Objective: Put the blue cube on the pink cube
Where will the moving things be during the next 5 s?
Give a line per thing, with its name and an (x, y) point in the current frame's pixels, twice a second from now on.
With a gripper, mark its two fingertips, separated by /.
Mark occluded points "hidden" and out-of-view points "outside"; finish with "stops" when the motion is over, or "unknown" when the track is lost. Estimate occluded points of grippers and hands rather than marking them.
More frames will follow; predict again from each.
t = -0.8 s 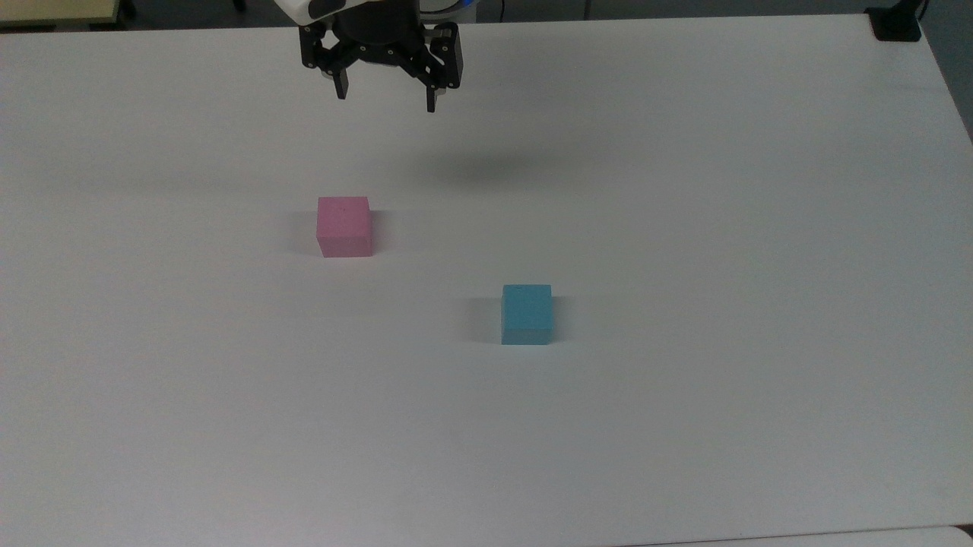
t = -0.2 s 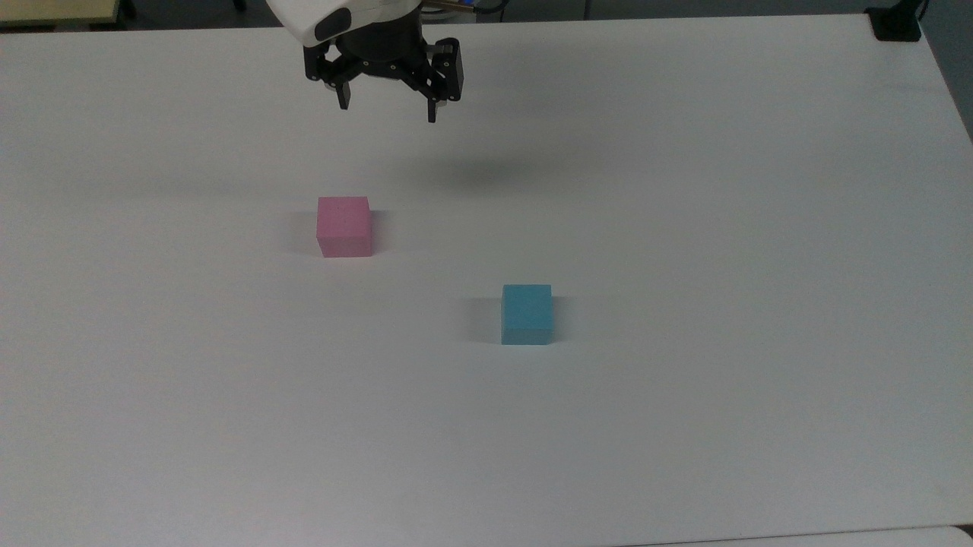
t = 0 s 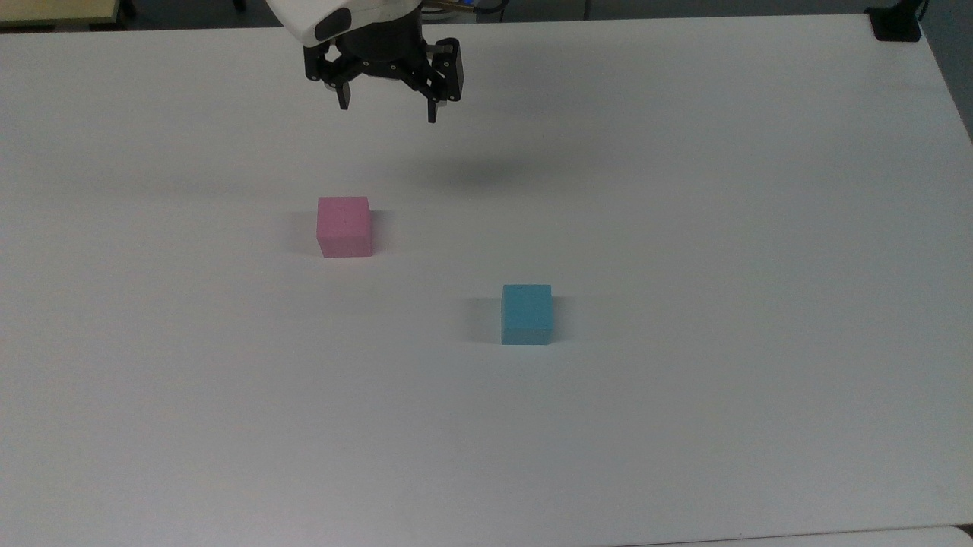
blue cube: (526, 315) (526, 315) (526, 315) (525, 316) (526, 318) (530, 318) (524, 310) (458, 239) (355, 193) (336, 198) (331, 208)
gripper: (351, 104)/(430, 117) (385, 157)/(460, 166) (474, 260)/(546, 262) (517, 295)/(585, 296) (505, 299)/(574, 302) (503, 301)/(569, 304) (515, 310)/(558, 311) (436, 231)/(487, 234) (337, 183)/(384, 182) (317, 185)/(361, 185) (310, 196)/(363, 195)

